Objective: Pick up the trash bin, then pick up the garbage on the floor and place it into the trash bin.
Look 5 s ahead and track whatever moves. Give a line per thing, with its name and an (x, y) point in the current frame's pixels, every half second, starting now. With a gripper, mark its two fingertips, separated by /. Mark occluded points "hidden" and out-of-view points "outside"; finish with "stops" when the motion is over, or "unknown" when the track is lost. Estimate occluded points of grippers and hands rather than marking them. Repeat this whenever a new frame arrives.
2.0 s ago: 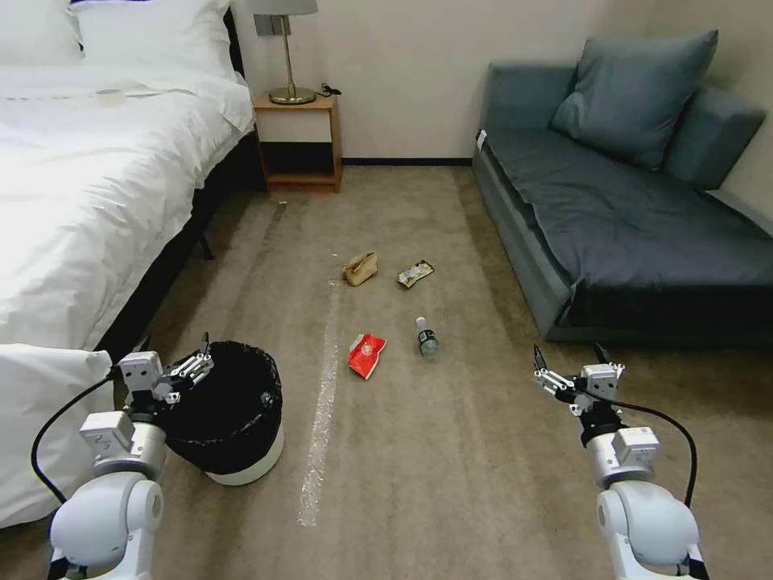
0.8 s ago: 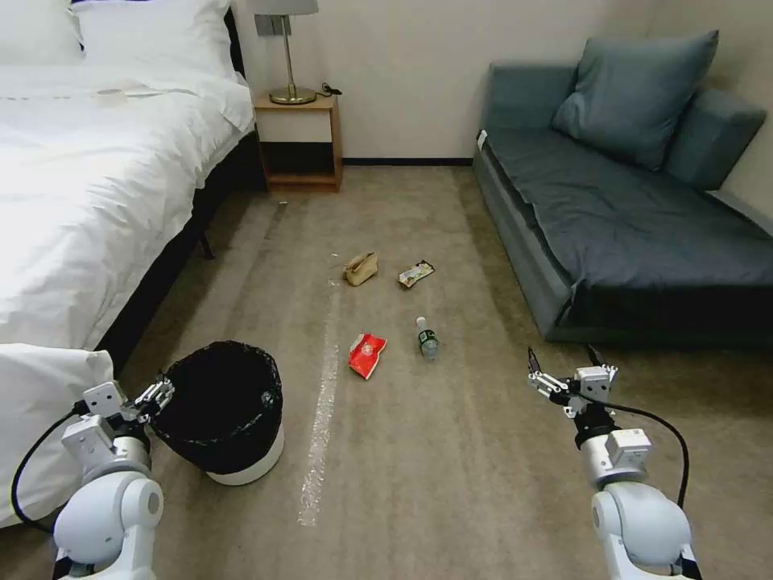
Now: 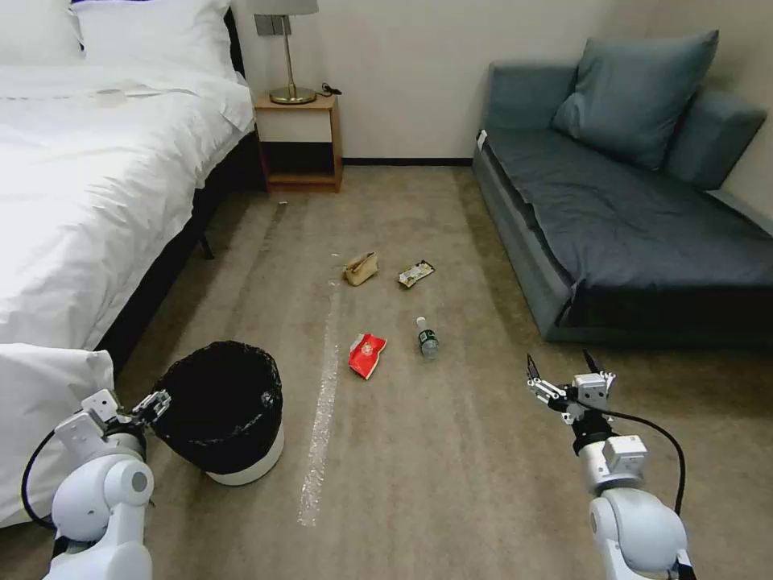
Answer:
white trash bin with black liner: (219, 412) (219, 412) (217, 412) (217, 404) (217, 395) (217, 385) (215, 378) (212, 372) (210, 366) (213, 366) (215, 362)
robot's left gripper: (109, 421)/(162, 390) (130, 418)/(176, 389) (147, 420)/(182, 397) (159, 414)/(170, 407) (166, 414)/(168, 413) (155, 376)/(158, 375) (158, 353)/(160, 352) (147, 355)/(150, 354) (144, 361)/(147, 360) (148, 362)/(151, 361) (150, 358)/(152, 357)
robot's right gripper: (585, 353)/(529, 358) (583, 358)/(526, 364) (581, 359)/(525, 364) (579, 359)/(523, 364) (578, 360)/(522, 365) (576, 360)/(520, 364) (575, 357)/(519, 361) (560, 357)/(506, 356) (543, 361)/(491, 363) stops

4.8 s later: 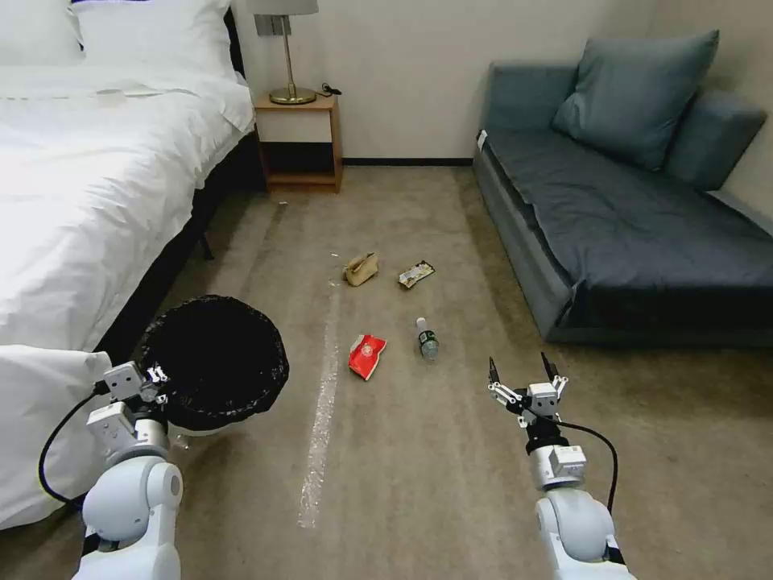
white trash bin with black liner: (214, 364) (216, 359) (217, 359) (215, 359) (216, 358) (216, 357) (217, 355) (218, 347) (221, 350) (226, 354) (229, 355)
plastic bottle with green label: (426, 341) (432, 373) (434, 384) (434, 383) (435, 392) (437, 408) (438, 419) stops
red and white paper carton: (366, 356) (366, 392) (366, 405) (366, 404) (366, 413) (366, 431) (366, 442) stops
robot's left gripper: (148, 359)/(151, 358) (149, 354)/(152, 353) (151, 355)/(154, 354) (149, 356)/(152, 355) (148, 355)/(151, 354) (149, 352)/(152, 351) (150, 352)/(152, 351) (152, 343)/(155, 342) (156, 349)/(159, 348) (163, 351)/(166, 350) (166, 353)/(169, 352)
robot's right gripper: (543, 356)/(491, 361) (545, 355)/(493, 360) (546, 355)/(494, 360) (545, 354)/(493, 360) (546, 354)/(494, 360) (545, 354)/(494, 361) (537, 352)/(486, 361) (505, 342)/(460, 358) (473, 347)/(434, 358) (458, 382)/(424, 392) (456, 401)/(423, 411)

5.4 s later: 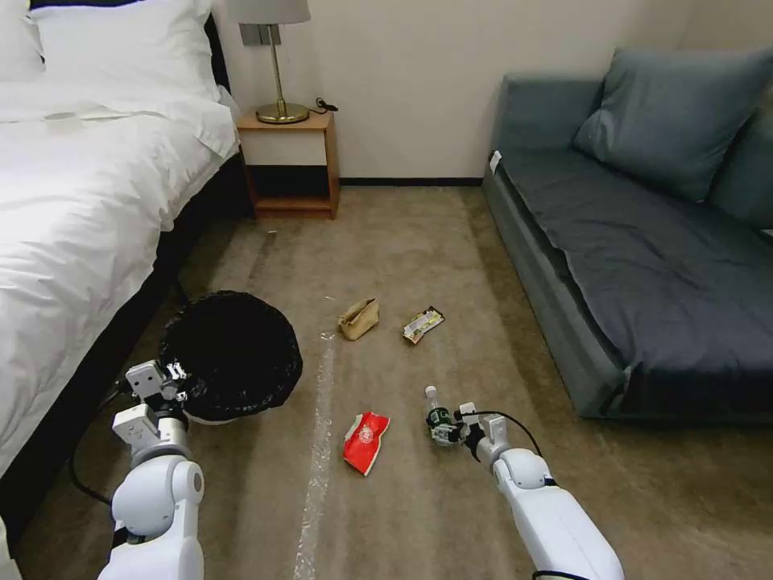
white trash bin with black liner: (231, 356) (233, 359) (237, 358) (247, 358) (264, 358) (277, 359) (287, 360) (292, 361) (292, 362) (280, 361) (261, 350)
plastic bottle with green label: (438, 419) (438, 419) (441, 419) (447, 393) (418, 335) (355, 317) (327, 335) (311, 361) (301, 393) (295, 390) (279, 377)
robot's left gripper: (167, 354)/(169, 353) (171, 356)/(174, 355) (174, 355)/(177, 354) (182, 353)/(185, 353) (209, 352)/(211, 351) (220, 350)/(223, 349) (236, 351)/(238, 350) (238, 353)/(240, 352) (238, 354)/(240, 353) (223, 354)/(226, 353) (202, 346)/(204, 345)
robot's right gripper: (460, 410)/(428, 420) (456, 421)/(424, 432) (452, 424)/(432, 430) (453, 413)/(443, 417) (443, 328)/(432, 333) (357, 325)/(345, 334) (331, 348)/(319, 358) (333, 348)/(309, 370) (341, 344)/(305, 379) (417, 302)/(375, 319) (422, 355)/(384, 361)

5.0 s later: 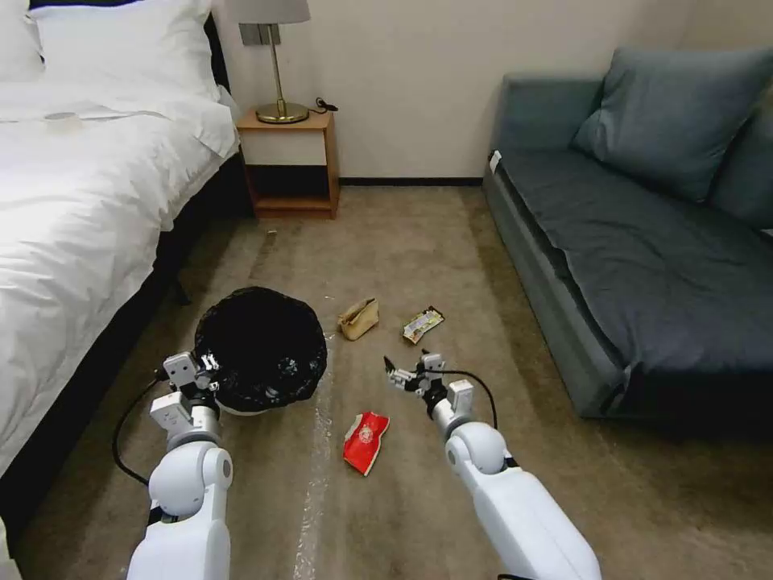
red and white paper carton: (366, 442) (366, 442) (366, 442) (366, 442) (366, 442) (366, 442) (366, 442) (366, 442) (370, 442) (374, 439) (379, 433)
robot's right gripper: (422, 355)/(384, 361) (401, 399)/(365, 408) (388, 412)/(352, 422) (387, 416)/(351, 426) (386, 409)/(350, 421) (383, 402)/(347, 416) (384, 409)/(349, 424) (383, 418)/(347, 430) (386, 423)/(350, 436) (386, 428)/(357, 438) (377, 428)/(368, 432)

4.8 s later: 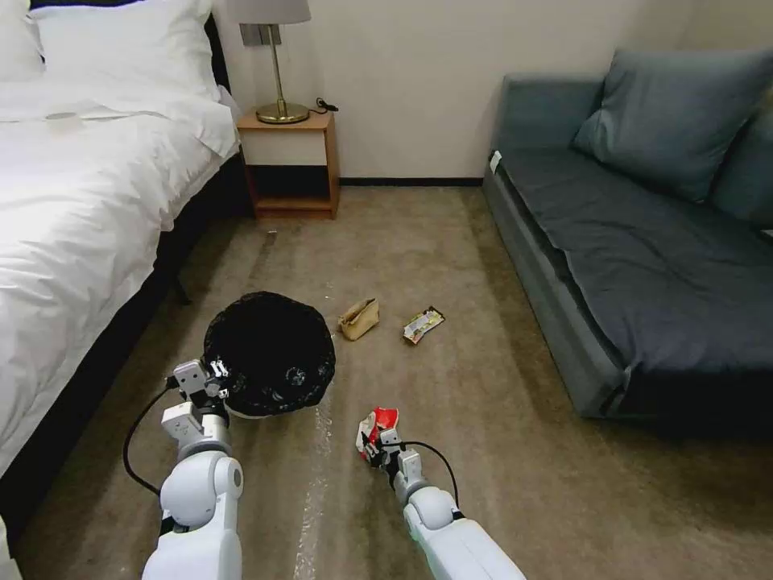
robot's right gripper: (380, 429)/(363, 435) (374, 429)/(373, 429) (377, 419)/(377, 419) (381, 402)/(381, 402) (389, 401)/(378, 405) (399, 407)/(369, 418) (398, 401)/(362, 415) (387, 402)/(351, 415) (388, 408)/(353, 420) (381, 413)/(346, 425) (388, 422)/(353, 435)

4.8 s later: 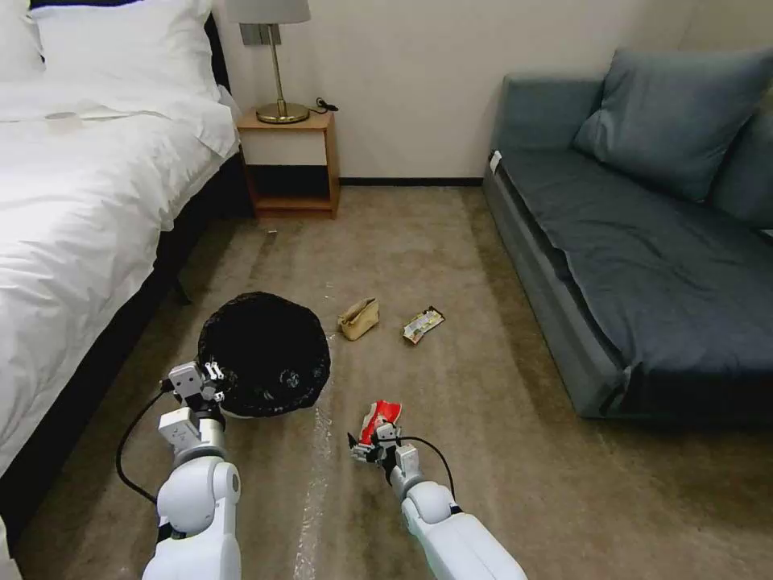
red and white paper carton: (380, 430) (380, 430) (382, 430) (383, 428) (383, 425) (384, 424) (384, 424) (385, 417) (393, 410) (405, 389) (415, 330)
robot's right gripper: (384, 422)/(349, 435) (391, 420)/(356, 433) (396, 417)/(361, 428) (400, 419)/(364, 426) (401, 424)/(371, 430) (392, 421)/(382, 423) (387, 421)/(387, 421) (388, 414)/(388, 414) (396, 406)/(396, 406) (408, 393)/(408, 393) (420, 330)/(420, 330)

